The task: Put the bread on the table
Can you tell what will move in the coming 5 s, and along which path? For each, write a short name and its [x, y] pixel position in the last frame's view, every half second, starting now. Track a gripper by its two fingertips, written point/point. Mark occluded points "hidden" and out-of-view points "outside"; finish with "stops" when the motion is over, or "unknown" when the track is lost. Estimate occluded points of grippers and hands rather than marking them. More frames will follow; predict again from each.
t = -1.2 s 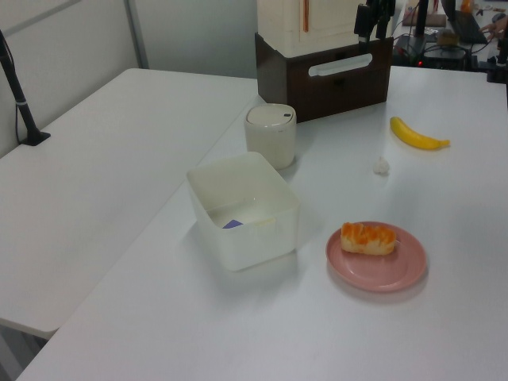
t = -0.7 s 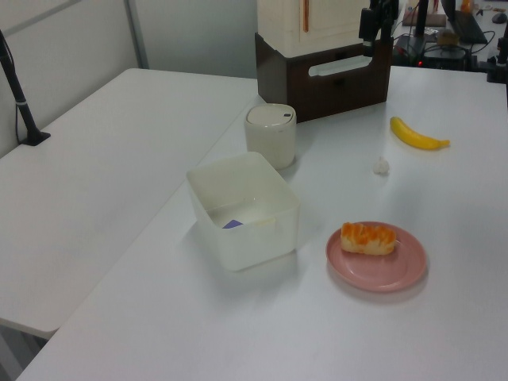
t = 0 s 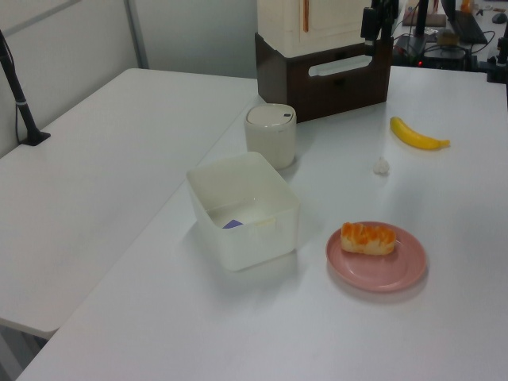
bread with orange topping: [368, 239] [368, 239] [368, 239] [368, 239] [368, 239] [368, 239] [368, 236] [363, 236] [354, 195] [354, 177] [366, 209]
gripper: [385, 43]/[370, 56] [378, 87]/[366, 104] [384, 156]/[373, 186] [376, 179]/[369, 211] [378, 211]/[375, 245] [376, 217]/[371, 250] [373, 230]/[372, 242] [369, 236]/[368, 241] [346, 186]/[346, 189] [358, 170]/[357, 173] [368, 203]/[368, 206]

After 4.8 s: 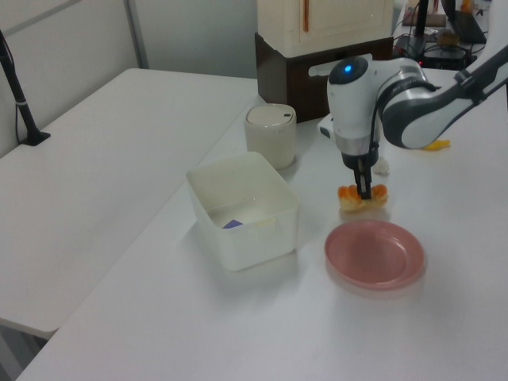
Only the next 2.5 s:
bread with orange topping: [363, 198] [371, 231] [371, 216] [374, 196] [379, 201] [379, 201]
pink plate: [375, 254] [385, 277] [390, 283] stops
gripper: [366, 193]/[366, 196] [376, 229]/[376, 233] [369, 204]/[369, 207] [372, 173]/[372, 190] [361, 100]/[348, 124] [380, 51]/[365, 66]

